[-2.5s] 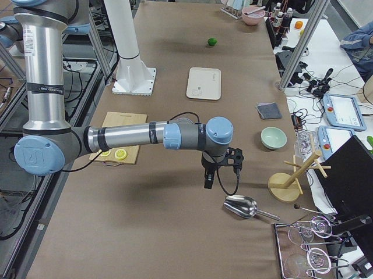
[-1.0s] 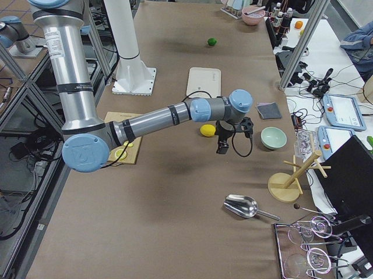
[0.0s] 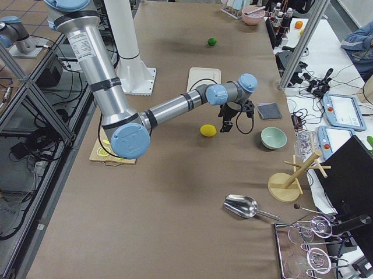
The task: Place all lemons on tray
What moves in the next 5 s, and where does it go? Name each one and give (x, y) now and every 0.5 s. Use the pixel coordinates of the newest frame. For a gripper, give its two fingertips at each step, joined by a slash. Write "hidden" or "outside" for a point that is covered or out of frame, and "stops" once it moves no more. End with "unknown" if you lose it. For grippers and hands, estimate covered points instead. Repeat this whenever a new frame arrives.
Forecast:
yellow lemon: (208, 130) (208, 130) (208, 130) (208, 130) (208, 130) (211, 119) (213, 107) (215, 96) (213, 90) (210, 90) (207, 90)
green lemon: (212, 42) (212, 42) (212, 42) (212, 42) (212, 42) (212, 42) (212, 42) (212, 42) (211, 44) (208, 50) (205, 56)
right gripper: (221, 131)/(227, 132) (219, 133)/(222, 132) (217, 134)/(216, 132) (214, 135)/(210, 132) (212, 136)/(208, 129) (214, 125)/(210, 117) (217, 112)/(213, 104) (218, 101)/(214, 93) (216, 95)/(212, 88) (213, 95)/(210, 87) (210, 95)/(207, 87)
left gripper: outside outside outside (213, 24)/(213, 23) (215, 38)/(215, 35) (214, 41)/(214, 37) (212, 43)/(213, 39) (211, 44)/(212, 40) (209, 46)/(211, 42) (207, 52)/(208, 48) (204, 58)/(205, 54)

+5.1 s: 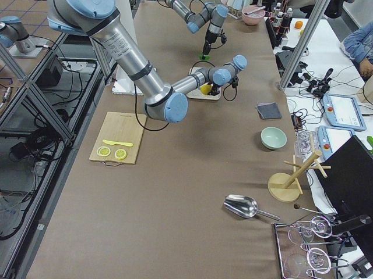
green lemon: (205, 57) (200, 64) (197, 71) (200, 73) stops
right gripper: (210, 95)/(207, 87) (215, 96)/(212, 89) (221, 98)/(218, 93) (230, 113)/(226, 110) (223, 136)/(220, 133) (216, 159)/(214, 156) (208, 181)/(207, 178) (201, 200)/(201, 196) (196, 202)/(197, 198) (192, 202)/(193, 198) (192, 202)/(193, 198)
left gripper: (203, 59)/(205, 55) (199, 66)/(201, 62) (196, 73)/(197, 68) (200, 75)/(200, 70) (208, 62)/(209, 58) (217, 49)/(217, 46) (223, 35)/(223, 33) (221, 16)/(221, 14) outside outside outside

